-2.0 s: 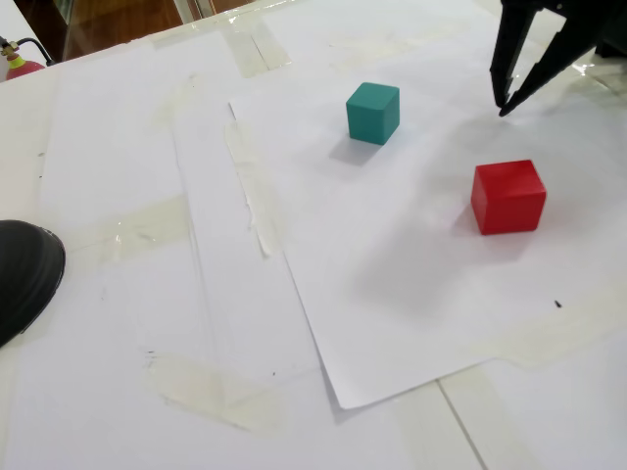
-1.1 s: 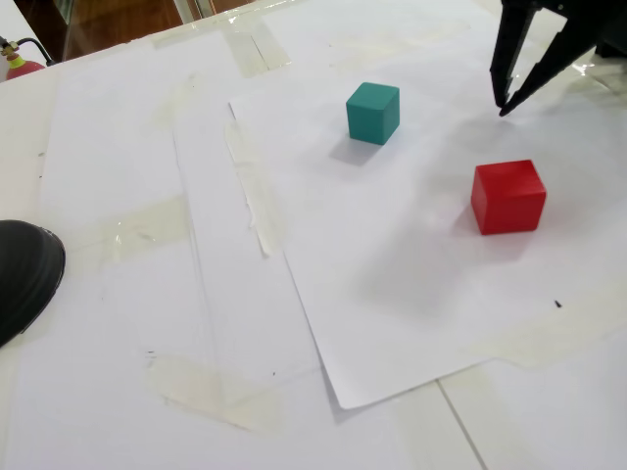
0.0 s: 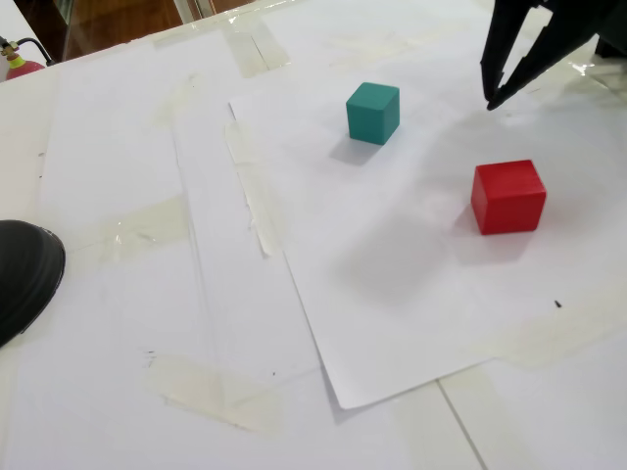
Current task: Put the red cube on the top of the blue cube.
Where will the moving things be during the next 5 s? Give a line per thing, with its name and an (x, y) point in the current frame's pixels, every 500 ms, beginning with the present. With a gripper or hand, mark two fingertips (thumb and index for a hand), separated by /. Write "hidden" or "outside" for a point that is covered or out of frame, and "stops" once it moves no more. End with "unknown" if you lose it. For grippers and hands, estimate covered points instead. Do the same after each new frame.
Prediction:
gripper: (488, 105)/(488, 105) (496, 35)/(496, 35) outside outside (611, 92)/(611, 92) (569, 135)/(569, 135) (509, 154)/(509, 154) (520, 164)/(501, 144) (550, 206)/(506, 163) (532, 216)/(496, 172) (518, 229)/(489, 185)

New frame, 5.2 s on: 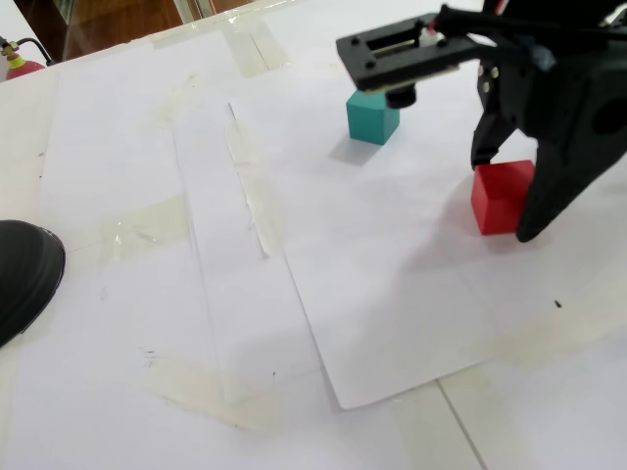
red cube: (508, 197) (508, 197) (505, 192) (505, 193) (523, 177) (545, 157) (505, 105) (466, 74) (437, 52) (413, 38) (400, 42)
gripper: (515, 238)/(487, 194) (510, 247)/(485, 204) (510, 245)/(494, 217) (522, 243)/(505, 216) (533, 234)/(518, 211) (550, 191)/(530, 170) (513, 139)/(491, 124) (473, 108)/(451, 96) (449, 90)/(427, 78) (422, 73)/(402, 61) (410, 73)/(390, 63)

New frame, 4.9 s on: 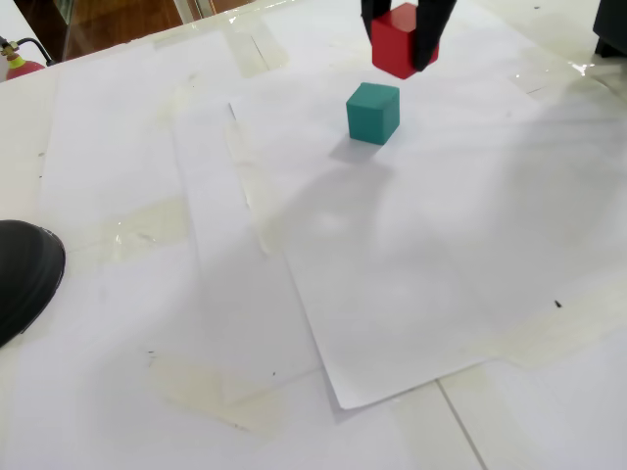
red cube: (405, 40) (381, 47) (378, 53) (373, 63) (368, 70) (366, 74) (367, 75) (368, 76) (368, 76) (368, 76) (373, 94)
teal cube: (373, 113) (373, 113) (373, 113) (373, 113) (373, 113) (373, 113) (373, 113) (373, 113) (373, 113) (373, 113) (395, 119)
gripper: (414, 74)/(394, 63) (394, 77)/(371, 68) (396, 84)/(371, 76) (394, 89)/(369, 82) (385, 100)/(361, 94) (381, 101)/(357, 94) (385, 106)/(354, 96) (401, 101)/(341, 84) (424, 64)/(362, 42) outside outside

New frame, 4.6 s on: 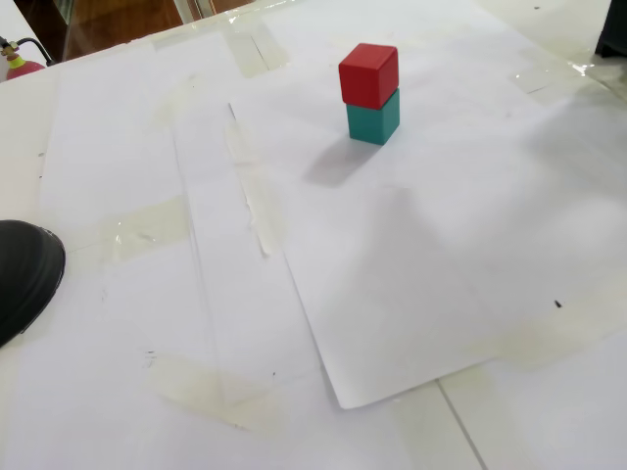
red cube: (368, 76) (374, 99) (381, 121) (391, 132) (401, 134) stops
teal cube: (373, 113) (400, 120) (427, 128) (453, 161) (473, 202) (473, 202) (473, 202) (473, 202) (474, 206) (475, 212) (477, 217)
human hand: outside outside (395, 39)/(364, 98) (437, 28)/(404, 73) (493, 14)/(457, 39) outside outside outside (513, 114)/(497, 162) (536, 104)/(520, 159) (567, 92)/(552, 157)
gripper: outside outside outside outside outside outside (516, 9)/(516, 9) (510, 22)/(510, 22) (523, 40)/(523, 40) (520, 41)/(520, 41) (517, 46)/(517, 46)

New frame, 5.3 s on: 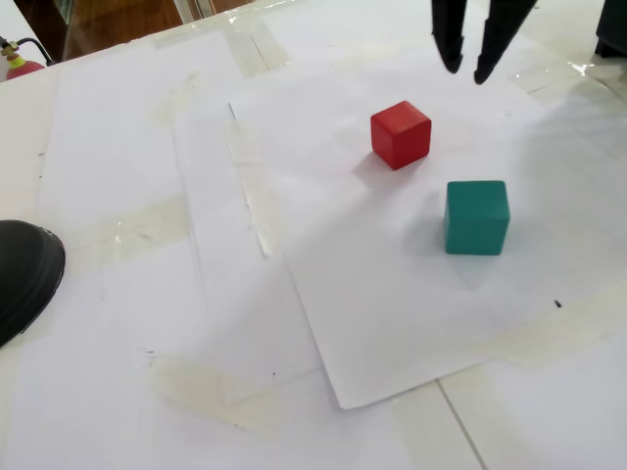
red cube: (401, 134) (401, 134) (401, 134) (401, 135) (404, 136) (414, 135) (441, 121) (491, 129) (503, 128) (506, 154) (494, 167)
gripper: (470, 85)/(456, 79) (432, 109)/(395, 85) (421, 156)/(385, 127) (417, 163)/(387, 137) (420, 163)/(398, 145) (429, 156)/(410, 143) (448, 133)/(420, 121) (510, 149)/(470, 141) (522, 147)/(478, 143) (525, 168)/(482, 167) (512, 179)/(471, 178)

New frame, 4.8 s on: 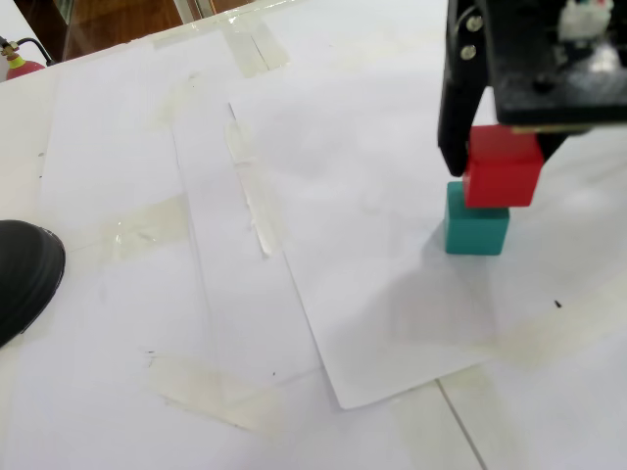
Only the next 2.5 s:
red cube: (503, 164) (482, 171) (479, 177) stops
gripper: (521, 177)/(478, 176) (500, 181)/(460, 179) (493, 192)/(453, 189) (513, 202)/(450, 194) (528, 194)/(430, 180) (571, 173)/(446, 151)

